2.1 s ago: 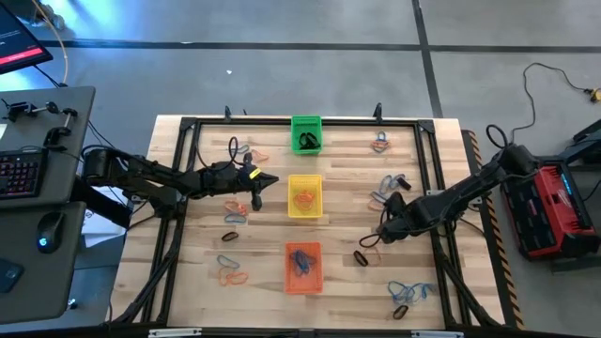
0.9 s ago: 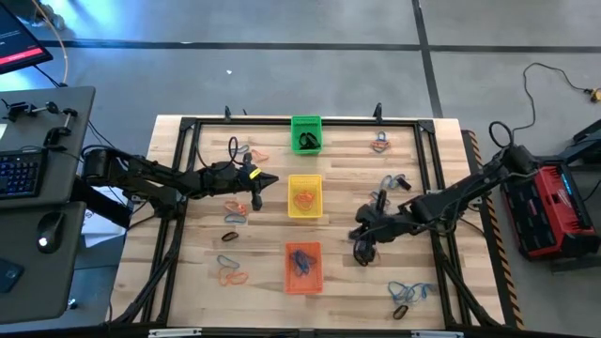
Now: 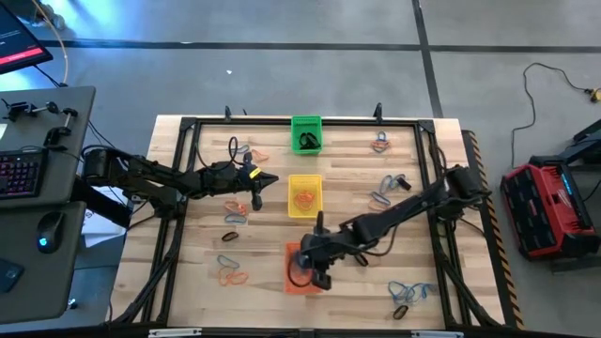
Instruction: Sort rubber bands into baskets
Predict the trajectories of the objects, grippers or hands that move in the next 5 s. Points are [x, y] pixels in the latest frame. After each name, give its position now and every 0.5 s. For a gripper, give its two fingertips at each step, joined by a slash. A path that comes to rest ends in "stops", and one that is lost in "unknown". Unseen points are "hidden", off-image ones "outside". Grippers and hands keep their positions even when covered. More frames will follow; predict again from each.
blue rubber band: [300, 260] [300, 258] [300, 258] hidden hidden hidden [297, 278] stops
robot's right gripper: [303, 266]/[303, 266] [302, 267]/[302, 267] [302, 269]/[303, 267] [304, 274]/[305, 268] [307, 274]/[308, 269] [302, 273]/[302, 273] [299, 280]/[299, 275] [305, 268]/[306, 261] [357, 274]/[359, 270] [389, 288]/[395, 280] [389, 290]/[395, 283]

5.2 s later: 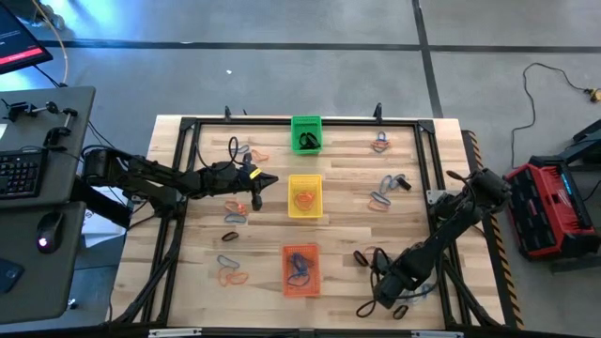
robot's left gripper: [278, 179]/[279, 179] [278, 179]/[279, 179] [278, 179]/[279, 179] [279, 179]/[279, 179] [279, 179]/[279, 179] [278, 179]/[279, 179] [278, 179]/[279, 179] [279, 184]/[279, 184] [271, 184]/[271, 184] [263, 189]/[263, 189] [256, 208]/[256, 208]
robot's right gripper: [392, 286]/[394, 282] [385, 285]/[385, 285] [351, 272]/[351, 272] [316, 262]/[316, 262] [300, 262]/[300, 262] [300, 260]/[300, 258] [299, 259]/[299, 251] [300, 252]/[300, 251] [288, 250]/[288, 250] [292, 243]/[292, 243] [313, 233]/[313, 233]

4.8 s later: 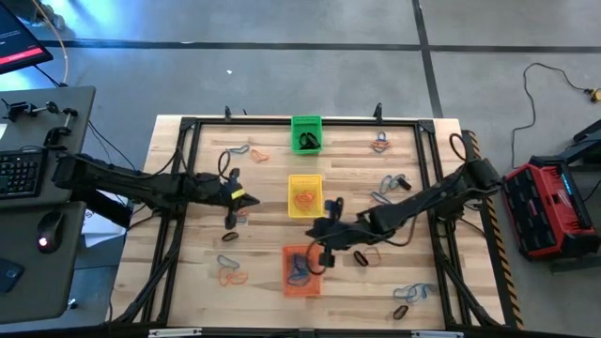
orange rubber band: [238, 278] [238, 278] [238, 278] [238, 278] [238, 278] [241, 277] [257, 266] [278, 237] [299, 204] [305, 198] [305, 200]
robot's left gripper: [260, 202]/[260, 202] [250, 229]/[250, 229] [248, 260]/[247, 261] [247, 270]/[245, 275] [245, 271]/[243, 277] [247, 268]/[246, 272] [262, 262]/[262, 263] [294, 219]/[294, 219] [306, 192]/[306, 192] stops
robot's right gripper: [307, 233]/[307, 233] [316, 236]/[316, 236] [316, 235]/[316, 235] [317, 238]/[317, 238] [317, 239]/[317, 239] stops

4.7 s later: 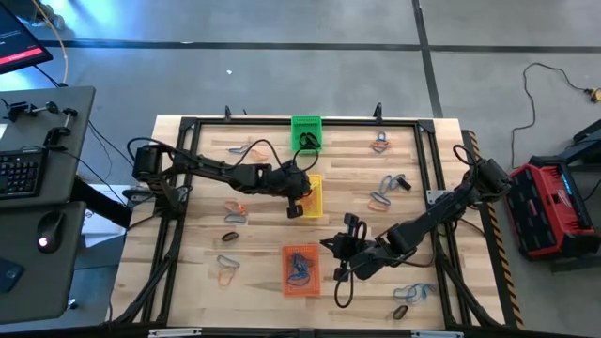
robot's left gripper: [310, 192]/[310, 192] [309, 194]/[309, 194] [310, 197]/[310, 197] [309, 198]/[309, 199] [312, 201]/[311, 208] [322, 205]/[322, 212] [319, 207]/[319, 214] [289, 207]/[289, 214] [279, 208]/[280, 215] stops
robot's right gripper: [321, 242]/[321, 242] [321, 242]/[321, 242] [321, 241]/[321, 241] [321, 241]/[321, 241] [321, 241]/[321, 241] [323, 239]/[323, 239] [326, 236]/[326, 236] [347, 211]/[347, 211] [375, 184]/[382, 182] [378, 184]/[385, 184] [371, 183]/[371, 183]

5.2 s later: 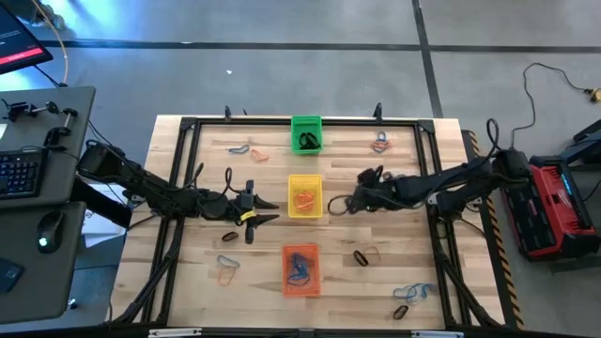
blue rubber band: hidden [319, 245] [301, 259] stops
robot's left gripper: [279, 209]/[279, 216] [279, 208]/[280, 215] [279, 205]/[280, 212] [279, 206]/[280, 213] [279, 206]/[280, 213] [278, 206]/[278, 213] [260, 214]/[261, 217] [233, 209]/[234, 212] [231, 204]/[232, 209] [231, 205]/[232, 210] [237, 205]/[237, 205]
robot's right gripper: [355, 189]/[355, 189] [320, 231]/[320, 231] [303, 260]/[303, 260] [302, 260]/[302, 260] [302, 268]/[303, 259] [305, 252]/[305, 251] [309, 249]/[309, 249] [311, 253]/[311, 253] stops

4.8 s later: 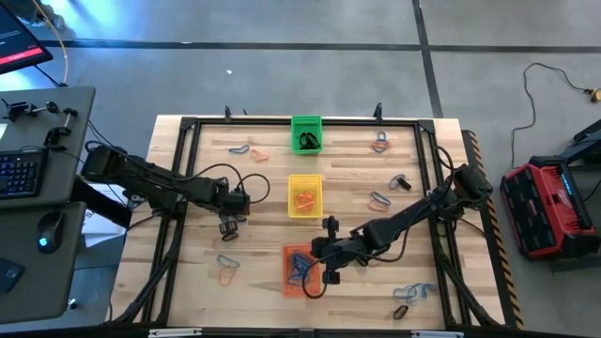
orange rubber band: hidden hidden hidden hidden hidden hidden hidden [264, 204] [272, 203] [279, 203] [282, 202]
robot's left gripper: [232, 207]/[233, 207] [237, 205]/[237, 206] [238, 206]/[237, 212] [235, 208]/[235, 212] [234, 208]/[234, 208] [241, 206]/[241, 206] [253, 200]/[253, 200] [261, 203]/[261, 203] [273, 202]/[273, 202] [279, 198]/[279, 198] [278, 197]/[278, 197]
robot's right gripper: [311, 253]/[311, 253] [312, 257]/[312, 257] [313, 257]/[313, 257] [313, 257]/[313, 257] [312, 257]/[312, 257] [313, 257]/[313, 257] [302, 246]/[302, 246] [283, 229]/[285, 222] [280, 215]/[283, 205] [281, 212]/[284, 203] [279, 205]/[283, 196]

